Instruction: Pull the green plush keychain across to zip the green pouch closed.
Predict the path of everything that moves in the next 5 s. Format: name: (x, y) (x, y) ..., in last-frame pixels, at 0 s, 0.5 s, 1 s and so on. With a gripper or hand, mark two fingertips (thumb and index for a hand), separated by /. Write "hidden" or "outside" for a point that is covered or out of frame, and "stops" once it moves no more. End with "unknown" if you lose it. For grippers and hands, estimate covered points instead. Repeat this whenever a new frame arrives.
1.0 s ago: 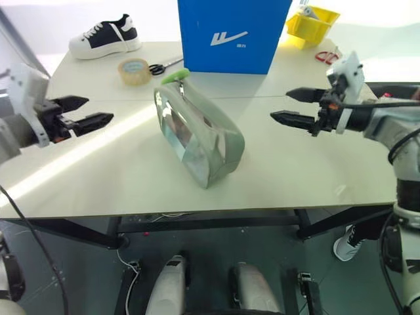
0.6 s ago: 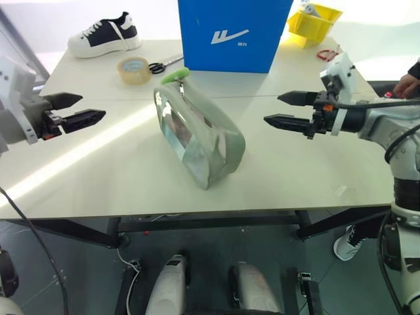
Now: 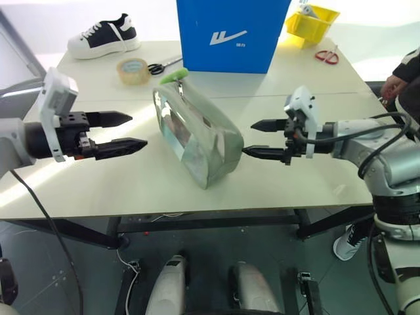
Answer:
green pouch with clear window: (199, 133) (204, 127) (219, 119) (218, 119) (217, 118) (189, 126) (182, 133) stops
green plush keychain: (175, 76) (177, 75) (177, 79) (176, 79) (174, 79) (137, 94) (123, 111) (122, 114) (125, 109) (129, 106) (129, 107)
left gripper: (133, 118)/(148, 142) (136, 117)/(152, 142) (131, 117)/(148, 141) (133, 117)/(150, 141) (135, 117)/(152, 140) (132, 114)/(149, 138) (110, 105)/(130, 125) (100, 103)/(122, 118) (113, 102)/(127, 109) (118, 88)/(122, 91) (119, 106)/(135, 117)
right gripper: (250, 127)/(241, 150) (247, 133)/(245, 135) (261, 110)/(260, 114) (252, 106)/(249, 112) (243, 101)/(237, 110) (215, 109)/(210, 119) (210, 117)/(205, 126) stops

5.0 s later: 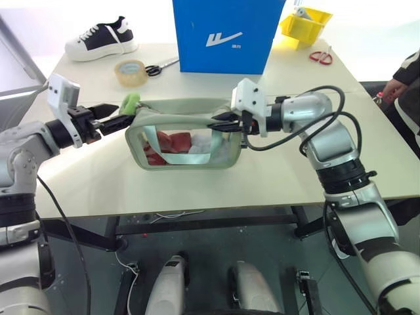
green plush keychain: (129, 107) (133, 103) (170, 106) (168, 104) (168, 102) (167, 97) (164, 94) (164, 94) hidden hidden hidden
left gripper: (119, 106)/(135, 117) (127, 105)/(130, 107) (160, 112)/(166, 117) (129, 102)/(147, 129) (137, 119)/(145, 129) (137, 125)/(141, 127) (133, 124)/(136, 127) (134, 125)/(138, 128) (136, 126)/(140, 128) (139, 125)/(143, 128) (142, 125)/(146, 128)
right gripper: (211, 117)/(207, 126) (212, 117)/(207, 126) (211, 118)/(206, 126) (212, 118)/(207, 127) (211, 118)/(206, 127) (211, 106)/(206, 121) (198, 87)/(193, 107) (165, 87)/(159, 94) (186, 99)/(182, 104) (211, 114)/(208, 119) (233, 126)/(231, 133)
human hand: (382, 95)/(385, 102) (379, 96)/(383, 103) (377, 95)/(381, 102) (375, 95)/(379, 102) (378, 95)/(382, 102) (383, 97)/(387, 104) (380, 94)/(384, 101) (373, 89)/(377, 96) (381, 92)/(385, 99) (391, 96)/(395, 103) (392, 96)/(396, 103)

